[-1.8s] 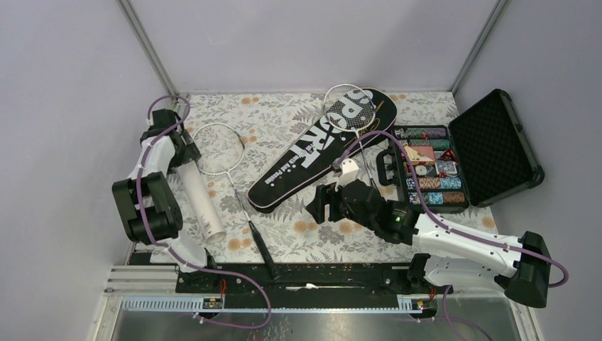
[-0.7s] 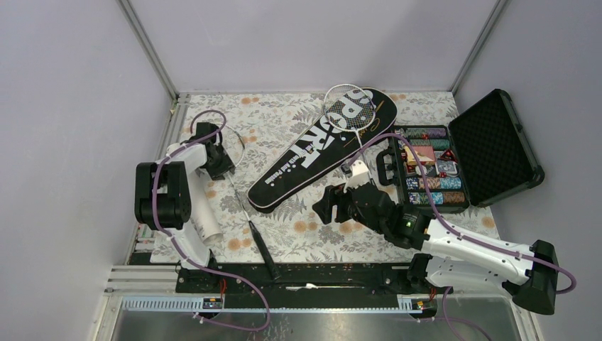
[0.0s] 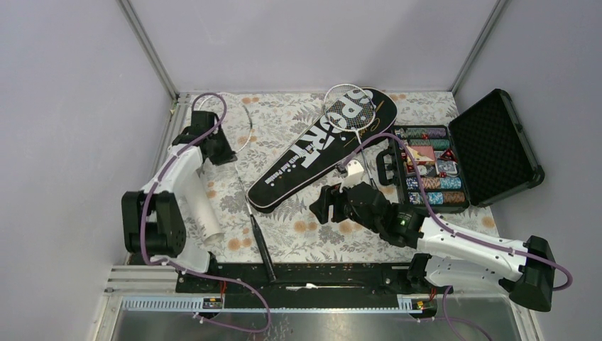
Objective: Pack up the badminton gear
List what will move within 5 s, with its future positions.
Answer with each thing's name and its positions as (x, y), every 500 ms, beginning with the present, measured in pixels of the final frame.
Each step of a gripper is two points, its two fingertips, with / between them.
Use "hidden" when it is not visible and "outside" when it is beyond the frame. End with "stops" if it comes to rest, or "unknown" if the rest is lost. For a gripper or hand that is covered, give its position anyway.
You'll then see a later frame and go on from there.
white badminton racket: (241, 182) (260, 182) (279, 187) (269, 173) (247, 162) (246, 170) (244, 177) stops
white badminton racket: (364, 157) (364, 157) (364, 157) (364, 157) (364, 157) (361, 157) (359, 157) (365, 156) (380, 160) (396, 169) (396, 182)
robot's left gripper: (234, 159)/(235, 158) (269, 158)/(270, 158) (280, 166)/(281, 165) (266, 148)/(267, 148) (245, 140)/(246, 139) (243, 152)/(245, 152) (244, 142)/(254, 141) (283, 148)/(293, 154) (307, 170)/(315, 179) (309, 176)/(310, 177) (312, 165)/(312, 165)
robot's right gripper: (310, 206)/(328, 199) (288, 198)/(301, 194) (280, 199)/(291, 196) (303, 187)/(320, 181) (352, 161)/(369, 160) (353, 156)/(369, 156) (357, 160)/(363, 161) (363, 159)/(363, 159) (379, 173)/(379, 173) (397, 179)/(397, 179) (397, 189)/(397, 189)

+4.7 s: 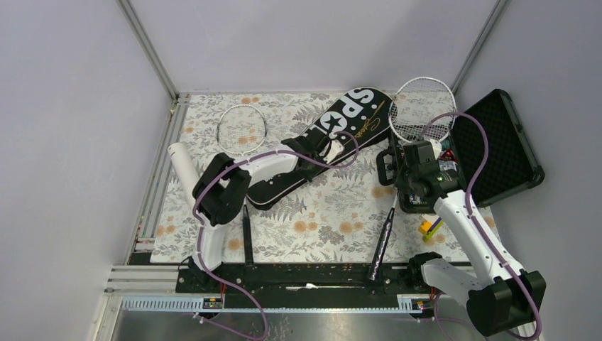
white badminton racket: (403, 173) (391, 189) (380, 205) (369, 213) (363, 218) (355, 215) (340, 199) (335, 195) hidden (324, 185) (324, 185)
black SPORT racket bag: (322, 147) (319, 156) (312, 165) (312, 168) (315, 169) (319, 172) (319, 181) (319, 186) (321, 181) (305, 181) (305, 181)
robot's left gripper: (310, 175)/(310, 175) (307, 169)/(307, 170) (306, 175)/(306, 175) (308, 181)/(309, 181) (310, 180)/(310, 180) (320, 188)/(321, 188) (331, 201)/(331, 201) (333, 209)/(333, 209) (330, 208)/(335, 207) (302, 208)/(314, 204) (265, 206)/(280, 200)
robot's right gripper: (400, 184)/(400, 184) (391, 194)/(391, 194) (380, 208)/(380, 208) (369, 217)/(369, 217) (375, 223)/(375, 223) (354, 216)/(354, 216) (336, 198)/(336, 198) (332, 183)/(332, 183) (329, 176)/(332, 177) (329, 182)/(342, 185) (332, 225)/(345, 226)

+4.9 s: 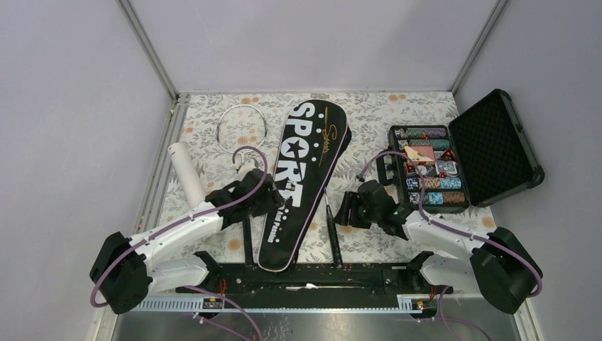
black SPORT racket bag: (305, 181) (306, 181) (312, 180) (318, 179) (320, 178) (322, 176) (321, 173) (320, 168) stops
robot's left gripper: (269, 206)/(283, 201) (260, 216)/(277, 211) (280, 216)/(293, 212) (297, 218)/(309, 214) (298, 218)/(310, 214) (303, 221)/(314, 217) (299, 217)/(311, 214) (281, 193)/(296, 191) (240, 186)/(256, 183) (242, 190)/(249, 189) (251, 190)/(252, 190)
robot's right gripper: (334, 220)/(346, 222) (324, 229)/(336, 231) (325, 224)/(332, 225) (324, 221)/(329, 223) (325, 214)/(328, 218) (326, 211)/(328, 214) (322, 207)/(328, 213) (344, 209)/(357, 215) (346, 211)/(362, 214) stops

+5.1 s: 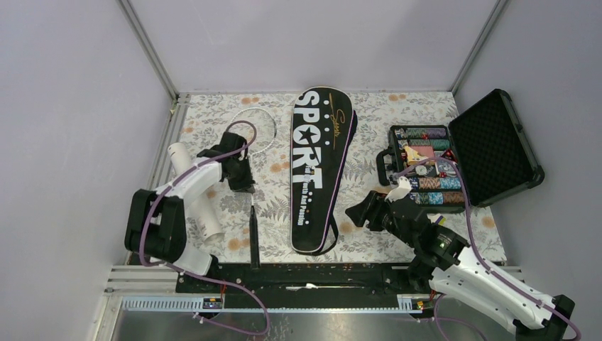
white badminton racket: (252, 184) (262, 193) (271, 196) (273, 192) (274, 190) (293, 189) (349, 195) (364, 204) (365, 215) (366, 225) (361, 231)
robot's left gripper: (252, 190)/(253, 190) (262, 198)/(263, 197) (270, 200)/(271, 200) (272, 197)/(273, 197) (273, 197)/(274, 197) (275, 202)/(283, 201) (301, 195)/(310, 196) (328, 191)/(339, 193) (331, 197)/(333, 198) (322, 195)/(322, 195) (313, 198)/(321, 199)
robot's right gripper: (346, 210)/(360, 212) (321, 204)/(332, 208) (280, 187)/(288, 191) (271, 189)/(277, 193) (271, 189)/(271, 189) (291, 191)/(291, 191) (348, 199)/(349, 199) (379, 216)/(380, 216) (384, 216)/(385, 216) (367, 222)/(368, 222) (353, 232)/(354, 233)

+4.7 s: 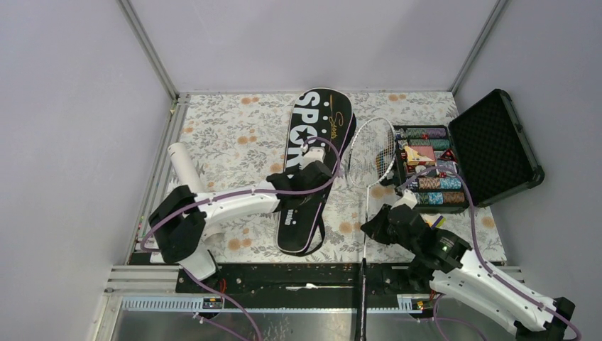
white badminton racket: (366, 228) (359, 232) (352, 236) (351, 239) (354, 241) (355, 240) (343, 238) (336, 228) (325, 205) (319, 194) (318, 191)
black SPORT racket bag: (314, 168) (314, 168) (314, 168) (314, 167) (312, 167) (312, 168) (310, 171) (309, 175) (310, 177) (311, 181) (311, 184)
robot's left gripper: (320, 193)/(320, 193) (310, 200)/(322, 202) (313, 197)/(328, 200) (315, 198)/(323, 200) (318, 199)/(319, 200) (317, 193)/(317, 193) (314, 194)/(314, 194) (311, 199)/(312, 199) (313, 204)/(313, 204) (313, 204)/(313, 204) (315, 209)/(316, 209)
robot's right gripper: (363, 227)/(363, 227) (351, 233)/(351, 234) (346, 233)/(347, 234) (346, 234)/(346, 234) (349, 236)/(350, 237) (351, 235)/(351, 236) (338, 234)/(338, 235) (331, 229)/(331, 230) (320, 199)/(321, 200) (313, 202)/(313, 202) (309, 183)/(309, 184)

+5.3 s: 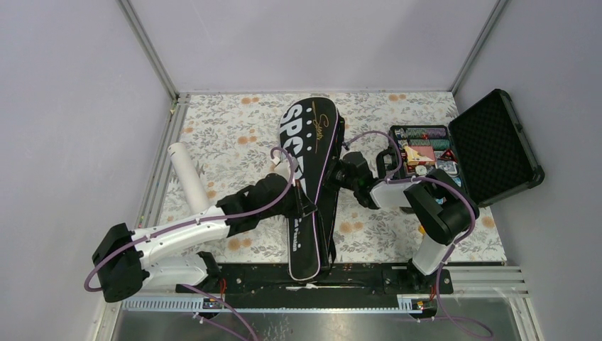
black SPORT racket bag: (311, 184) (314, 183) (311, 186) (306, 188) (305, 188) (305, 188) (307, 182) (309, 175) (315, 172) (320, 170) (320, 170)
robot's left gripper: (316, 208)/(316, 208) (318, 206)/(319, 206) (317, 212)/(321, 211) (286, 200)/(299, 197) (263, 223)/(276, 217) (270, 226)/(281, 220) (274, 226)/(284, 220) (272, 220)/(282, 215) (271, 219)/(282, 213) (280, 224)/(291, 218) (289, 228)/(299, 224)
robot's right gripper: (310, 178)/(311, 178) (314, 177)/(315, 177) (319, 177)/(327, 182) (324, 187)/(339, 193) (312, 222)/(325, 229) (294, 250)/(306, 254) (285, 247)/(292, 250) (300, 226)/(300, 226) (319, 217)/(321, 217) (319, 226)/(329, 229) (314, 226)/(321, 229)

